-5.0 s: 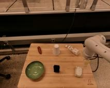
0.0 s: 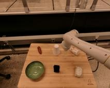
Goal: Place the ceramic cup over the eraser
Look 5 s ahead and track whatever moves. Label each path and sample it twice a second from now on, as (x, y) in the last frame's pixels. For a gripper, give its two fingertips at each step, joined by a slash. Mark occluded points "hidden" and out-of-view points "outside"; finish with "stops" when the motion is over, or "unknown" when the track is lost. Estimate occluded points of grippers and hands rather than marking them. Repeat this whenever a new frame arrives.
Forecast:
robot's right gripper: (64, 56)/(59, 46) (61, 56)/(55, 46) (59, 57)/(53, 48) (58, 58)/(52, 49) (56, 57)/(53, 52) (54, 54)/(54, 53) (56, 53)/(52, 48) (59, 51)/(52, 43) (59, 48)/(53, 41) (60, 49)/(54, 42) (59, 50)/(53, 43)

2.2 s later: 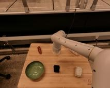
white cup: (57, 50) (57, 50) (57, 50) (57, 50) (57, 50) (57, 50) (57, 50) (56, 50) (56, 51) (55, 52) (55, 52)
robot's right gripper: (55, 56)/(53, 53) (55, 53)/(53, 52) (57, 52)/(52, 46) (60, 50)/(53, 42) (60, 48)/(54, 41) (60, 49)/(54, 42) (58, 50)/(53, 43) (57, 49)/(53, 45) (55, 48)/(54, 47) (53, 49)/(53, 49) (53, 51)/(53, 50)

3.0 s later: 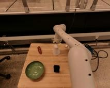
white cup: (57, 50) (56, 50) (56, 51) (55, 52) (55, 52) (54, 53) (54, 54) (53, 54) (53, 55) (53, 56) (52, 57)
robot's right gripper: (58, 50)/(53, 43) (57, 49)/(53, 45) (55, 48)/(54, 47) (53, 49)/(53, 49) (53, 51)/(53, 50) (52, 52)/(52, 51) (52, 51)/(52, 51) (52, 51)/(51, 51) (52, 52)/(51, 51) (51, 53)/(51, 52) (52, 55)/(51, 54)

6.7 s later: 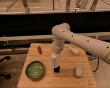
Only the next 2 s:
white cup: (55, 61) (56, 63) (57, 65) (58, 67) (57, 68)
robot's right gripper: (54, 58)/(54, 57) (57, 60)/(56, 60) (58, 62)/(57, 61) (57, 64)/(57, 64) (57, 67)/(54, 64)

